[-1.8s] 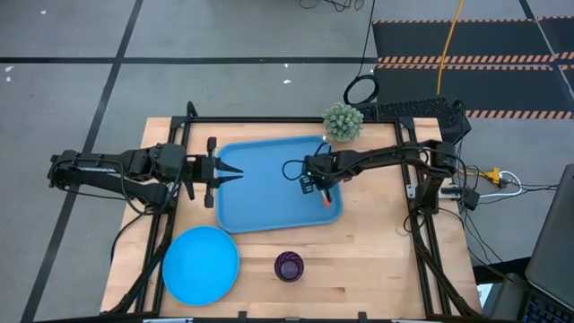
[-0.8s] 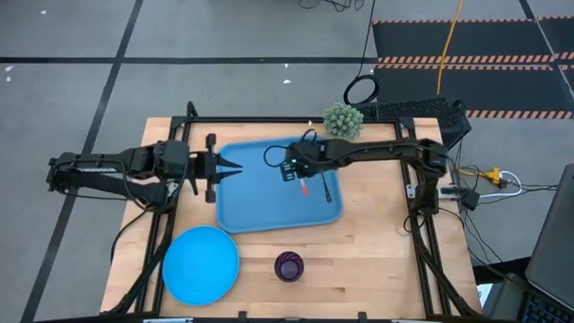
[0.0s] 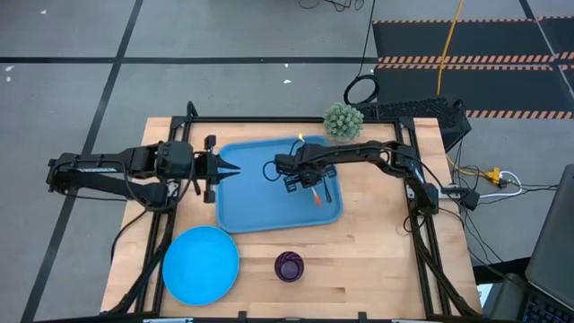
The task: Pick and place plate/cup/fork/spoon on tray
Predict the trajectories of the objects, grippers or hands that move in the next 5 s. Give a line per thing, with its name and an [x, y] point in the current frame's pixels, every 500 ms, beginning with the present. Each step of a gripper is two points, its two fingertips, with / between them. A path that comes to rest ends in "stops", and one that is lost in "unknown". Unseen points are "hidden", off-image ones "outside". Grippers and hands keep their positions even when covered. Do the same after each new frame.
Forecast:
round blue plate: [201, 266] [201, 266] [201, 266] [201, 266] [201, 266] [201, 266] [201, 266] [201, 266] [201, 266] [207, 266] [222, 249]
robot's left gripper: [240, 169]/[240, 172] [240, 169]/[240, 172] [240, 169]/[240, 172] [240, 168]/[240, 172] [241, 169]/[241, 172] [245, 184]/[245, 187] [211, 215]/[210, 218] [201, 225]/[201, 228] [203, 223]/[205, 230] [198, 223]/[201, 229] [201, 239]/[201, 239]
robot's right gripper: [311, 183]/[311, 183] [316, 181]/[316, 180] [313, 182]/[318, 180] [313, 164]/[320, 160] [326, 178]/[332, 172] [345, 170]/[351, 164] [345, 154]/[350, 149] [344, 161]/[349, 155] stops

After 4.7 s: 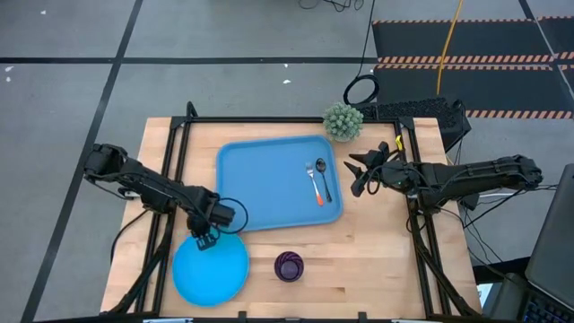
round blue plate: [211, 266] [230, 237] [249, 208] [264, 184] [268, 182] stops
robot's left gripper: [196, 233]/[196, 234] [205, 230]/[205, 230] [215, 192]/[215, 192] [237, 173]/[237, 173] [240, 169]/[240, 170] [243, 165]/[244, 166] [243, 163]/[244, 164] [254, 182]/[254, 184] [274, 224]/[274, 226] [285, 244]/[286, 246] [284, 259]/[288, 264]

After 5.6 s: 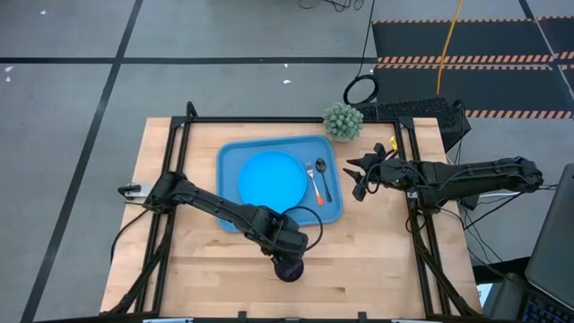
purple cup: [289, 266] [289, 266] [279, 263] [268, 256] [259, 214] [250, 173] [240, 132] [228, 148] stops
robot's left gripper: [274, 248]/[280, 255] [278, 252]/[283, 260] [272, 250]/[272, 250] [261, 240]/[262, 241] [265, 185]/[266, 185] [254, 135]/[254, 136] [229, 129]/[230, 129] [216, 143]/[216, 144] [221, 147]/[221, 147] stops
robot's right gripper: [343, 168]/[347, 161] [345, 170]/[349, 163] [346, 170]/[349, 163] [346, 170]/[349, 163] [347, 170]/[350, 163] [347, 170]/[350, 164] [349, 174]/[352, 167] [349, 177]/[353, 171] stops

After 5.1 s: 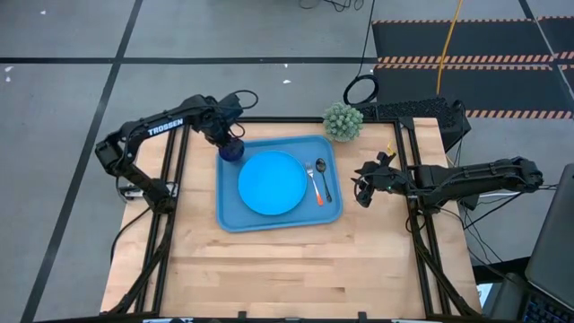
robot's left gripper: [221, 145]/[222, 145] [221, 144]/[223, 146] [215, 151]/[217, 152] [219, 141]/[220, 143] [218, 144]/[220, 145] [226, 139]/[227, 140] [257, 168]/[258, 170] [245, 189]/[246, 192] [242, 188]/[242, 191] [235, 201]/[235, 203] [231, 206]/[231, 209]
robot's right gripper: [351, 178]/[354, 171] [351, 178]/[354, 171] [351, 178]/[354, 171] [351, 177]/[354, 171] [351, 177]/[354, 171] [350, 183]/[353, 176] [343, 183]/[345, 176] [332, 186]/[333, 179] [314, 177]/[315, 169] [318, 206]/[318, 199] [330, 211]/[331, 204]

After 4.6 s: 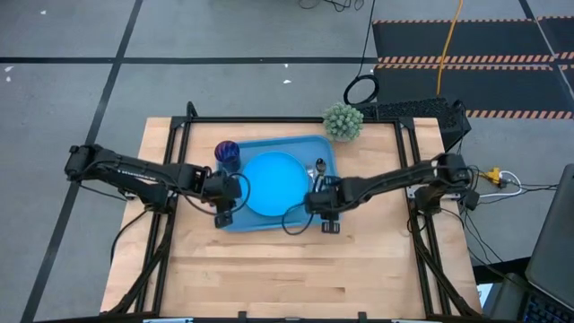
blue tray: [278, 183] [278, 183] [278, 183] [284, 190] [290, 196] [291, 198] [291, 198] [289, 201] [289, 204] [290, 206] [291, 208]
round blue plate: [274, 183] [274, 183] [274, 183] [279, 191] [285, 198] [287, 200] [286, 200] [285, 202] [285, 205] [287, 208] [287, 209]
purple cup: [228, 156] [228, 156] [228, 156] [235, 161] [242, 165] [244, 166] [244, 166] [242, 168] [240, 171] stops
fork with orange handle: [314, 185] [314, 185] [314, 185] [320, 194] [326, 203] [327, 204] [327, 205] [326, 205] [326, 207] [328, 211] [329, 213]
dark metal spoon: [324, 179] [324, 179] [324, 179] [331, 188] [337, 197] [339, 200] [339, 201] [337, 201] [337, 203] [339, 207] [340, 209]
robot's left gripper: [235, 203]/[235, 206] [230, 210]/[230, 212] [232, 201]/[233, 203] [235, 207]/[235, 210] [238, 208]/[238, 210] [242, 211]/[242, 213] [239, 226]/[239, 228] [236, 237]/[236, 239] stops
robot's right gripper: [323, 210]/[323, 203] [333, 213]/[334, 206] [324, 214]/[325, 207] [333, 224]/[334, 217] [337, 238]/[339, 230] [337, 240]/[339, 233] [338, 240]/[340, 233] [338, 240]/[340, 233] [337, 246]/[339, 239] [338, 250]/[341, 243] [339, 251]/[341, 244]

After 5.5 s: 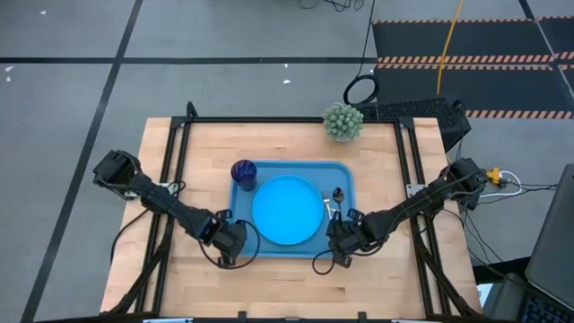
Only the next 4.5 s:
robot's left gripper: [235, 240]/[235, 243] [240, 228]/[240, 231] [241, 222]/[242, 224] [241, 221]/[242, 224] [242, 221]/[242, 223] [251, 213]/[252, 215] [255, 204]/[256, 207] stops
robot's right gripper: [337, 243]/[339, 236] [328, 217]/[332, 211] [324, 203]/[328, 198] [319, 206]/[323, 200] [317, 214]/[320, 208] [316, 204]/[319, 198] [303, 207]/[306, 200] [303, 222]/[306, 215] [307, 236]/[309, 229] [307, 237]/[309, 230]

